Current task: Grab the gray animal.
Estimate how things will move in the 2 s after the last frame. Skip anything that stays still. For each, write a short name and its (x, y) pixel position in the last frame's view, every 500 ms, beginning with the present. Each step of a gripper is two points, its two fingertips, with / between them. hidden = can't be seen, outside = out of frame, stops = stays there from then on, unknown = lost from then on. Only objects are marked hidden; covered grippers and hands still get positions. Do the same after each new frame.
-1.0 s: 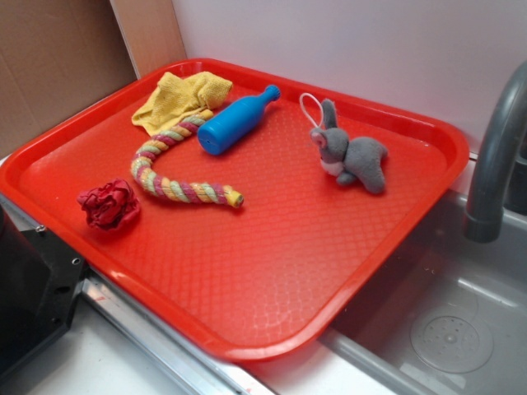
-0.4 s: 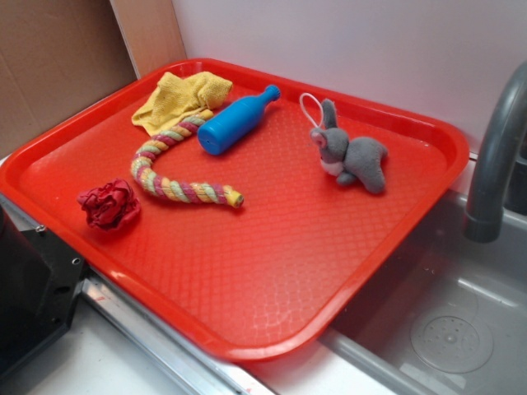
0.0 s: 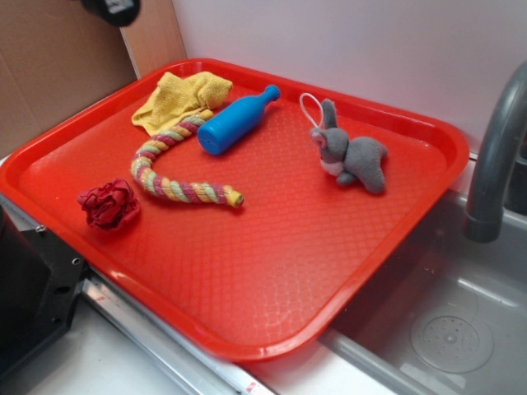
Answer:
robot's right gripper: (82, 0)/(121, 19) (207, 37)/(221, 67) (300, 76)/(308, 116) (360, 133)/(363, 176) (367, 153)/(371, 189)

